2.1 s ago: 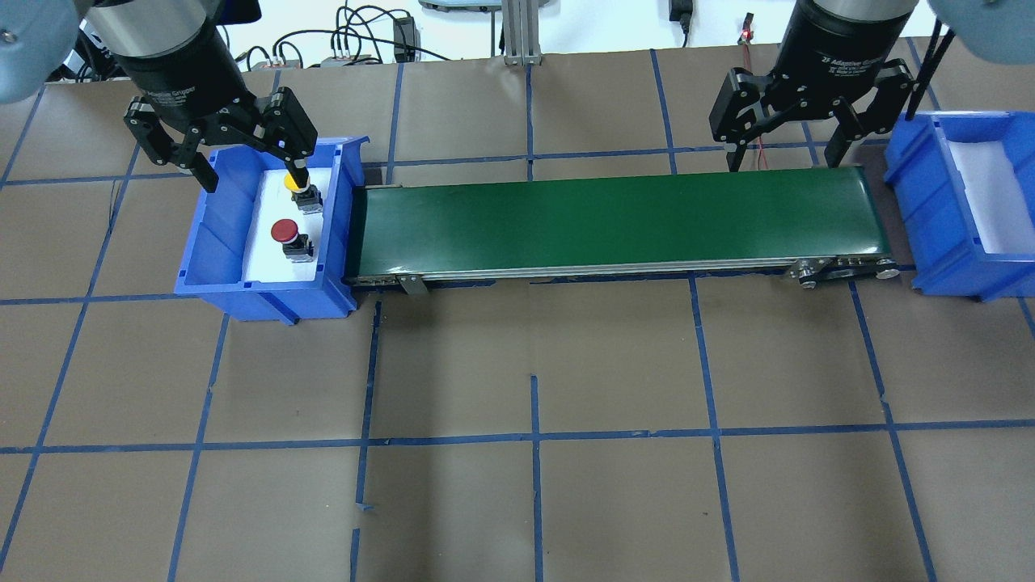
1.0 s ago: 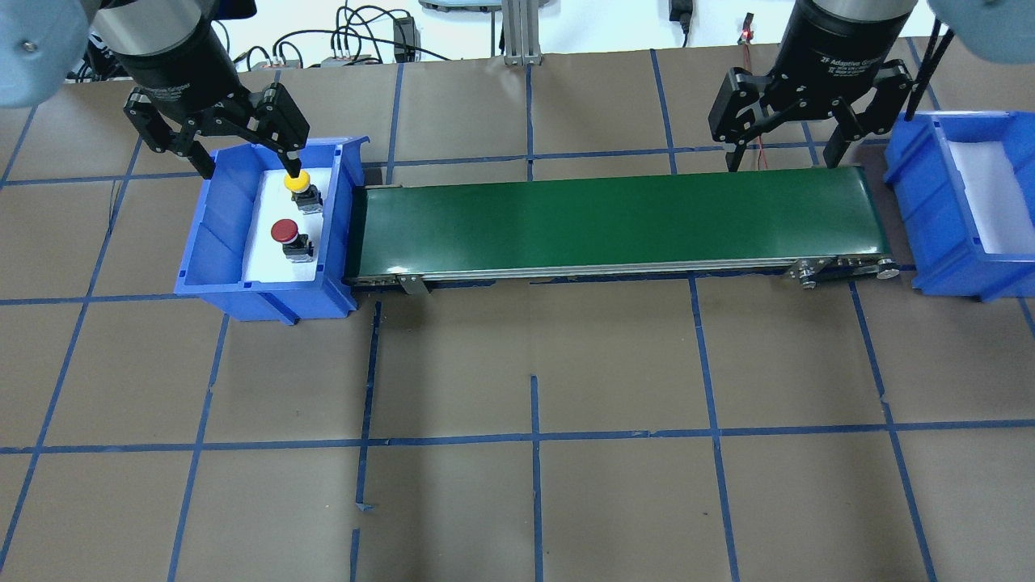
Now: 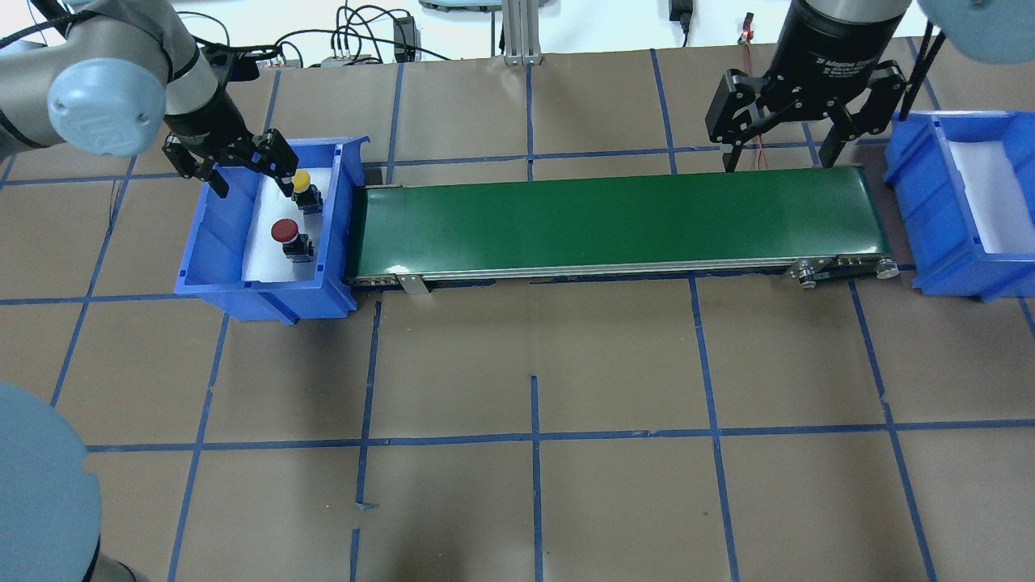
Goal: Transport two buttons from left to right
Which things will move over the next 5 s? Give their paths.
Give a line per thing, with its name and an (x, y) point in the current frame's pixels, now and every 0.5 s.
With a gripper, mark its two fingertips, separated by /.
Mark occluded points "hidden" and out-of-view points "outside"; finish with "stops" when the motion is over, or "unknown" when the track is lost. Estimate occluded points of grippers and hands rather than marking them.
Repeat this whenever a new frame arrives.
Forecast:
red push button: (291, 239) (291, 239) (291, 239) (289, 238) (279, 224) (281, 192) (307, 162) (392, 179) (416, 192) (425, 199) (433, 203)
robot's left gripper: (227, 190)/(287, 189) (244, 214)/(301, 213) (258, 231)/(310, 230) (273, 237)/(305, 236) (272, 225)/(295, 225) (250, 178)/(275, 178) (338, 160)/(363, 160) (394, 179)/(417, 178) (405, 189)/(428, 189) (406, 197)/(434, 197) (387, 184)/(445, 182)

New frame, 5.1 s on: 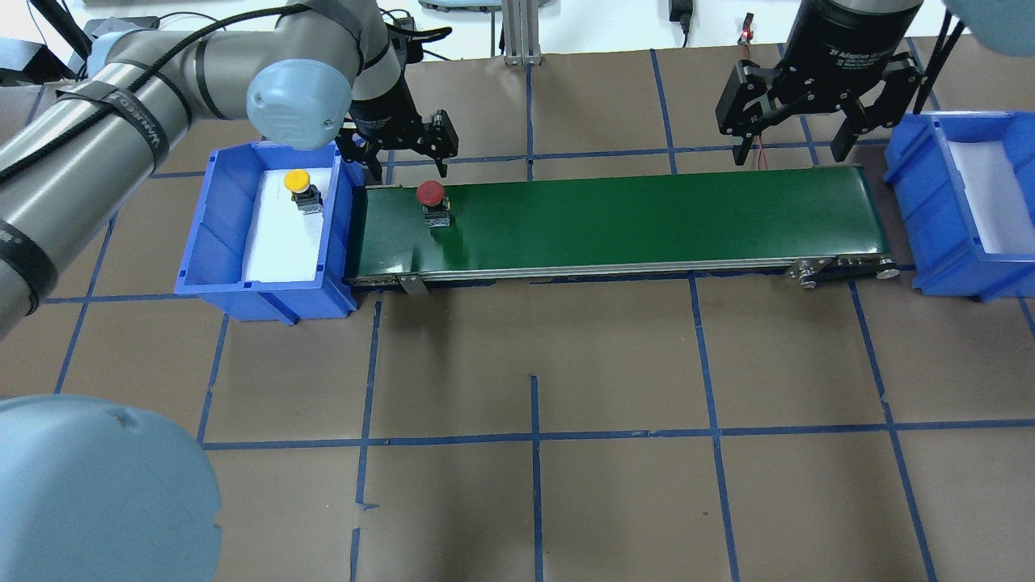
red push button: (435, 204) (443, 204) (452, 204) (460, 203) (468, 202) (476, 202) (485, 201) (493, 200) (501, 200) (510, 200) (517, 199)
yellow push button: (302, 191) (302, 191) (302, 191) (302, 191) (302, 191) (301, 191) (300, 191) (299, 190) (288, 181) (271, 166) (291, 160)
robot's left gripper: (381, 175)/(440, 172) (300, 146)/(360, 138) (238, 141)/(296, 136) (252, 162)/(306, 157) (266, 180)/(318, 174) (272, 191)/(319, 185) (282, 189)/(314, 185) (285, 188)/(310, 185) (284, 185)/(304, 182) (259, 164)/(282, 162) (280, 148)/(304, 147)

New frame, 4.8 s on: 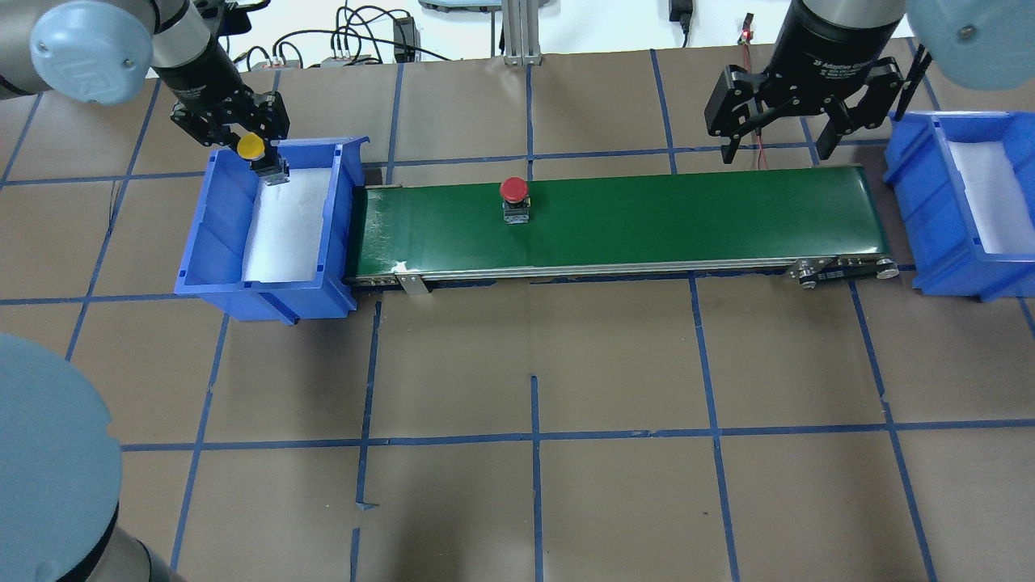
red push button: (514, 199) (524, 199) (535, 199) (545, 199) (555, 199) (565, 198) (574, 197) (583, 197) (593, 197) (602, 197) (611, 196)
yellow push button: (262, 158) (356, 163) (385, 177) (406, 193) (423, 202) (433, 202) (443, 202) (452, 202) (462, 201) (471, 200) (479, 200)
robot's left gripper: (258, 152)/(282, 150) (343, 159)/(368, 158) (405, 180)/(429, 179) (408, 195)/(431, 195) (396, 197)/(436, 197) (359, 171)/(420, 171) (268, 161)/(340, 161) (176, 169)/(260, 163) (203, 170)/(287, 164) stops
robot's right gripper: (730, 157)/(817, 153) (754, 155)/(837, 142) (839, 159)/(908, 128) (834, 191)/(899, 164) (826, 198)/(866, 156) (833, 192)/(849, 139) (837, 187)/(846, 133) (847, 185)/(857, 130) (845, 186)/(854, 132) (847, 188)/(845, 133) (847, 187)/(844, 132)

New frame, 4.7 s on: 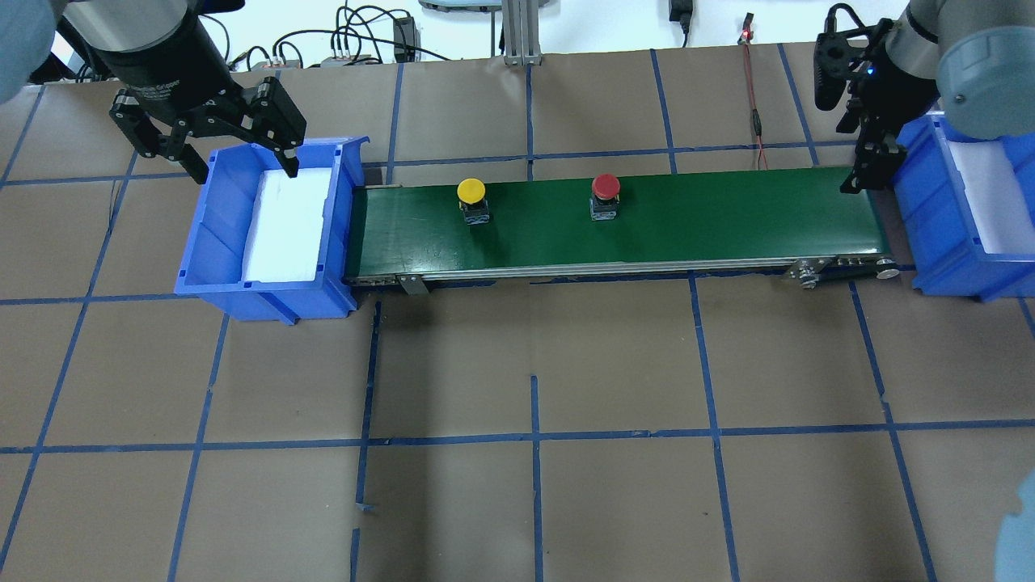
red push button: (605, 197) (615, 196) (624, 196) (633, 196) (643, 195) (651, 194) (659, 194) (671, 194) (679, 193) (688, 192) (698, 192)
yellow push button: (474, 200) (483, 200) (491, 200) (500, 200) (510, 200) (519, 199) (526, 199) (537, 199) (546, 198) (555, 197) (565, 197)
robot's right gripper: (847, 188)/(844, 133) (847, 188)/(843, 133) (844, 188)/(840, 133) (848, 185)/(841, 130) (845, 190)/(835, 136) (839, 193)/(828, 140) (838, 190)/(827, 136) (833, 193)/(818, 141) (831, 195)/(815, 144) stops

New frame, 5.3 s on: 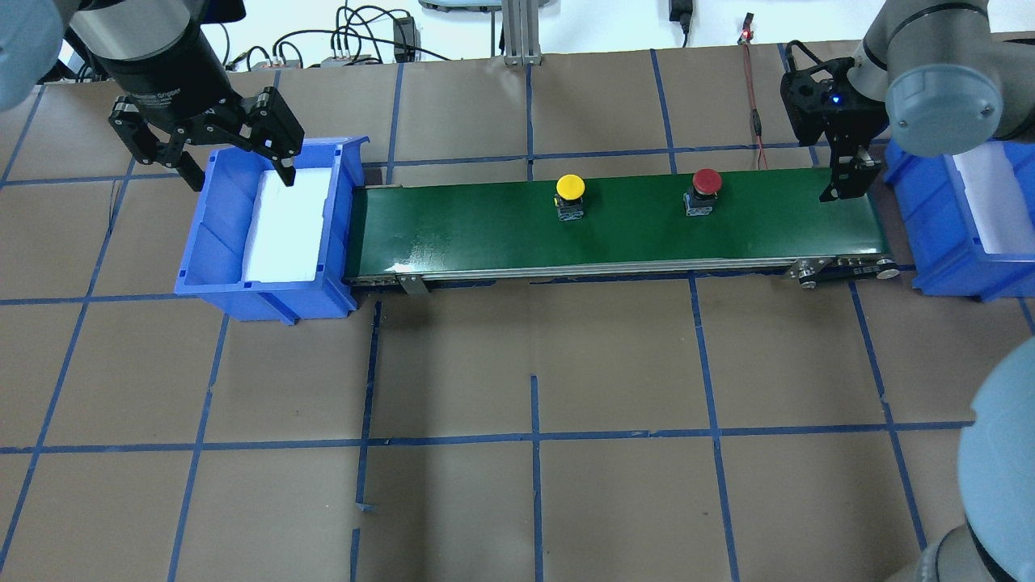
red push button: (703, 192) (713, 191) (719, 191) (729, 191) (739, 190) (747, 190) (756, 189) (765, 189) (772, 189) (785, 184) (802, 175)
yellow push button: (569, 197) (578, 197) (585, 196) (595, 196) (605, 195) (614, 195) (623, 194) (631, 194) (638, 194) (649, 194) (657, 193)
robot's right gripper: (826, 197)/(807, 146) (828, 196)/(809, 146) (824, 196)/(805, 145) (814, 201)/(796, 149) (809, 211)/(795, 159) (806, 212)/(798, 160) (800, 218)/(792, 167) (793, 218)/(786, 166) (790, 218)/(782, 166) (789, 218)/(780, 170) (791, 203)/(786, 181)

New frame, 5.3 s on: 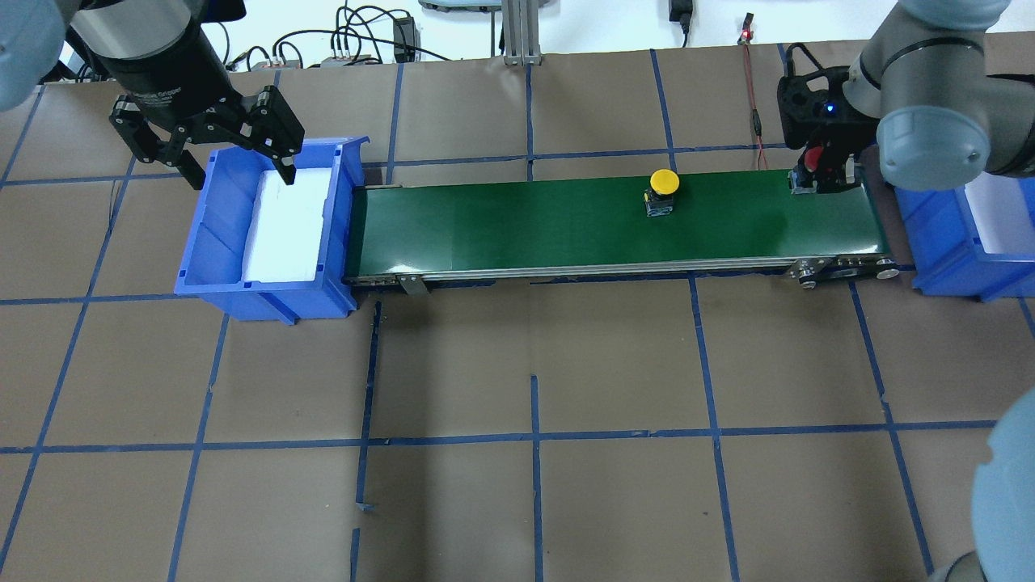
red push button: (810, 170) (961, 138) (1022, 167) (1014, 191) (1008, 188) stops
yellow push button: (661, 192) (671, 192) (680, 191) (689, 191) (698, 191) (708, 190) (717, 189) (725, 189) (734, 189) (743, 189) (749, 188)
robot's right gripper: (810, 186)/(806, 165) (977, 137)/(972, 114) outside/(1030, 159) (1020, 201)/(1012, 181) (1014, 213)/(1003, 185) outside/(1023, 133) (930, 172)/(911, 118) (858, 178)/(849, 125) (843, 178)/(835, 126) (838, 179)/(828, 127) (828, 189)/(819, 138)

